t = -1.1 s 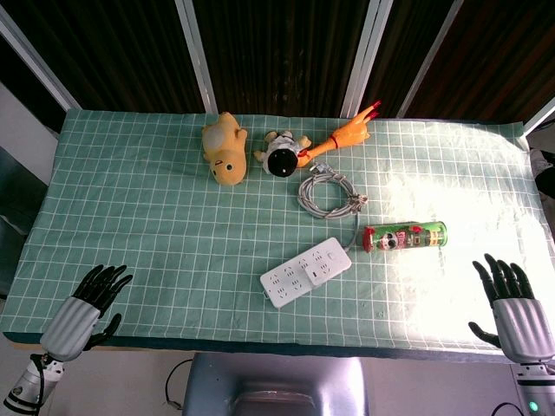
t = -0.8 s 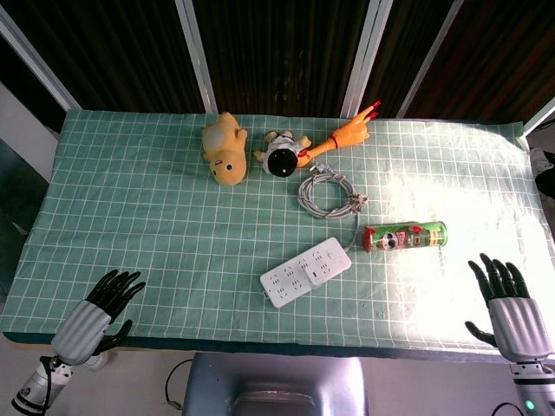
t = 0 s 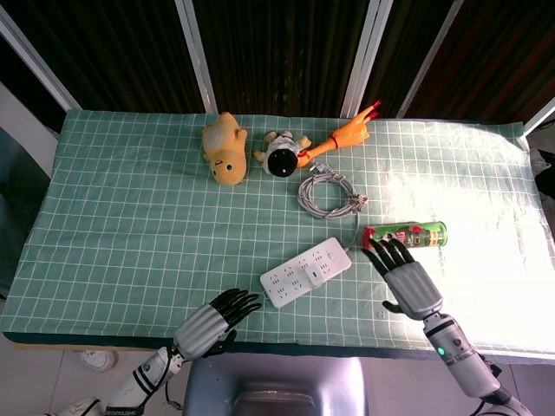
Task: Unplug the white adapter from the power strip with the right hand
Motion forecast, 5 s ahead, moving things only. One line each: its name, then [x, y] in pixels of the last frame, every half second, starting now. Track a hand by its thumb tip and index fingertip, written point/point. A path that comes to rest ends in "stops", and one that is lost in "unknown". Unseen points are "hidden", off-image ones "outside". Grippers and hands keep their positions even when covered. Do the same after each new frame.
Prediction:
left robot hand: [234, 331]/[261, 305] [265, 327]/[292, 303] [265, 319]/[290, 296] [269, 322]/[294, 299] [270, 318]/[296, 297] [270, 319]/[295, 297] [270, 320]/[295, 298] [270, 319]/[295, 297] [269, 320]/[294, 299] [268, 321]/[293, 299] [265, 313]/[290, 291]
right robot hand: [383, 302]/[362, 249] [362, 297]/[339, 246] [349, 301]/[323, 251] [337, 299]/[311, 250] [324, 294]/[299, 250] [317, 290]/[297, 255] [314, 286]/[300, 260] [313, 284]/[301, 264] [311, 284]/[300, 264] [320, 284]/[310, 265] [365, 285]/[354, 267]

